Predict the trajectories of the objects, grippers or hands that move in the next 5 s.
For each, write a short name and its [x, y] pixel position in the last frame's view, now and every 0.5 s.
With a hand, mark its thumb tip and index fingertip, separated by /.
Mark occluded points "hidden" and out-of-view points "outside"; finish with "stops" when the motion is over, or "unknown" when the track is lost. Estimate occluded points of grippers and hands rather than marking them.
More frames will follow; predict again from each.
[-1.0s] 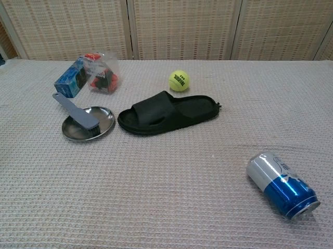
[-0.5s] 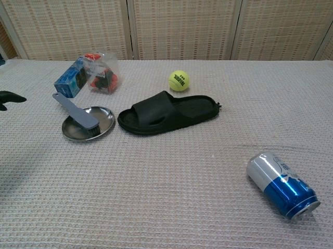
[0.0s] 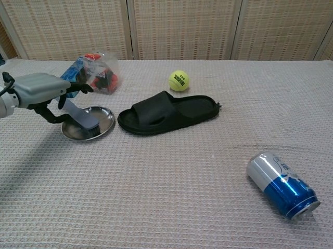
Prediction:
grey shoe brush: [79, 115] [79, 115] [79, 115] [80, 115] [81, 115] [80, 115] [76, 116] [79, 115] [94, 105] [125, 103] [139, 103]
left robot hand: [69, 117]/[92, 91] [64, 113]/[86, 93] [59, 114]/[81, 96] [63, 116]/[85, 98] [72, 120]/[95, 104] [73, 121]/[92, 109] [70, 123]/[88, 109] [76, 121]/[91, 108] [92, 110]/[105, 97] [123, 109]/[134, 95] [136, 111]/[147, 95]
right robot hand: outside outside outside outside outside outside outside [332, 108]/[328, 78] [274, 112]/[248, 87] [240, 110]/[215, 99] [231, 111]/[209, 104]

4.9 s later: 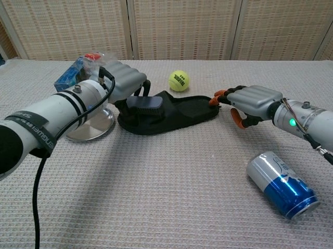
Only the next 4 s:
grey shoe brush: [137, 104] [145, 101] [144, 101] [150, 99] [136, 97] [128, 104] [93, 111] [84, 117] [82, 118]
left robot hand: [135, 112]/[145, 95] [139, 110]/[151, 92] [137, 109]/[150, 92] [142, 107]/[156, 91] [130, 106]/[143, 89] [122, 111]/[136, 95] [91, 118]/[104, 103] [82, 123]/[98, 106] [83, 123]/[106, 98]
right robot hand: [233, 109]/[210, 103] [227, 114]/[206, 107] [227, 113]/[206, 107] [227, 113]/[206, 108] [228, 112]/[206, 107] [231, 100]/[209, 71] [254, 77]/[230, 35] [257, 79]/[233, 37] [261, 76]/[237, 34]

